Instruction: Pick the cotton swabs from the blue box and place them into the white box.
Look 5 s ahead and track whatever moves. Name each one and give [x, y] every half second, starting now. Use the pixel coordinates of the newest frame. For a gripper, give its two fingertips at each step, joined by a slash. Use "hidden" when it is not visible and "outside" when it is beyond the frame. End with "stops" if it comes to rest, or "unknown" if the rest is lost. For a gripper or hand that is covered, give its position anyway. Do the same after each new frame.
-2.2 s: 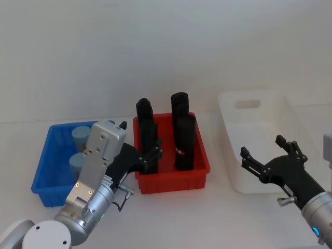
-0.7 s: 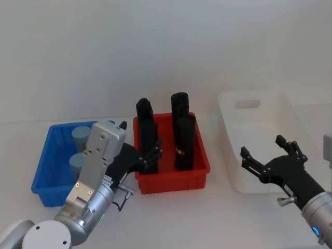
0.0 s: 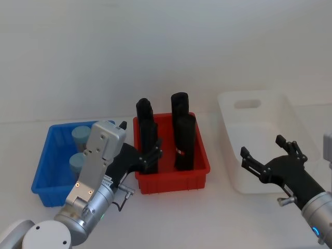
cotton swab jar with blue lid: [82, 168] [82, 168] [82, 168] hidden [82, 168] [82, 168] [82, 168] [82, 168] [84, 160] [85, 152] [93, 141]
robot's left gripper: [124, 126]/[158, 142] [123, 126]/[156, 142] [116, 127]/[146, 141] [95, 130]/[125, 140] [78, 137]/[107, 145] [69, 147]/[99, 155] [64, 155]/[93, 162] [65, 158]/[92, 165] [71, 161]/[89, 166] [70, 149]/[89, 155] [81, 128]/[100, 136]

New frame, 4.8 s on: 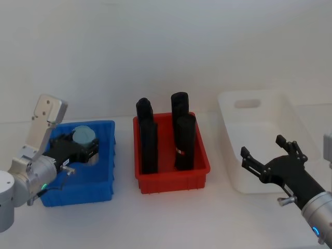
cotton swab jar with blue lid: [86, 147] [103, 132] [128, 128] [147, 131] [164, 135] [168, 137] stops
robot's left gripper: [75, 136]/[94, 143] [93, 118]/[112, 128] [118, 111]/[136, 124] [149, 115]/[164, 130] [160, 118]/[175, 134] [163, 119]/[178, 135] stops
robot's right gripper: [243, 150]/[277, 138] [243, 150]/[277, 138] [243, 150]/[277, 138] [243, 150]/[277, 138] [242, 151]/[275, 138] [227, 156]/[259, 140] [200, 165]/[227, 141] [183, 163]/[208, 138] [172, 160]/[196, 133] [161, 161]/[184, 133] [157, 158]/[173, 137]

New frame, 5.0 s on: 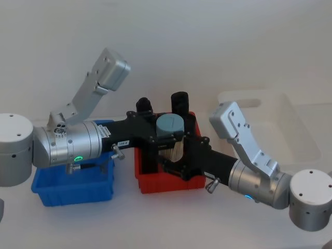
cotton swab jar with blue lid: [171, 137] [165, 137] [174, 133] [189, 128] [228, 117] [261, 112] [271, 113] [267, 136] [263, 151] stops
robot's right gripper: [157, 158]/[173, 137] [154, 157]/[168, 138] [157, 155]/[171, 136] [174, 146]/[190, 129] [211, 132]/[230, 120] [248, 123]/[269, 115] [259, 124]/[279, 118] [258, 128]/[277, 122] [253, 130]/[282, 121] [255, 128]/[284, 119] [258, 124]/[287, 115]

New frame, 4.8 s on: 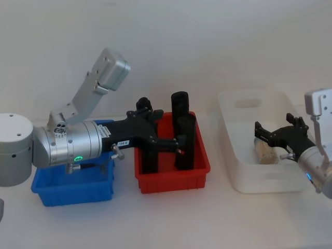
robot's left gripper: [161, 115]/[182, 140] [160, 116]/[182, 140] [155, 117]/[179, 141] [148, 118]/[175, 141] [139, 121]/[169, 141] [128, 124]/[161, 141] [124, 126]/[158, 142] stops
robot's right gripper: [257, 125]/[287, 116] [258, 124]/[288, 115] [254, 131]/[285, 122] [249, 141]/[281, 130] [244, 149]/[277, 137] [243, 150]/[277, 138] [240, 150]/[273, 137] [227, 146]/[257, 132] [205, 140]/[231, 124] [185, 135]/[207, 118] [172, 134]/[193, 117]

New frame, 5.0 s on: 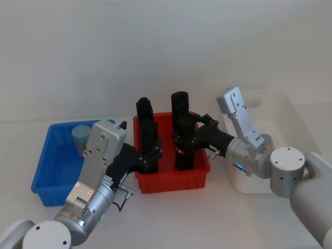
black roll of garbage bags: [185, 143] [185, 143] [185, 129] [190, 113] [211, 90] [246, 88] [268, 106] [275, 131] [282, 155] stops
robot's right gripper: [172, 134]/[193, 117] [169, 133]/[182, 121] [171, 125]/[180, 116] [177, 98]/[187, 90] [200, 76]/[212, 69] [235, 73]/[249, 67] [257, 90]/[271, 86] [259, 103]/[281, 97] [256, 107]/[287, 99] stops

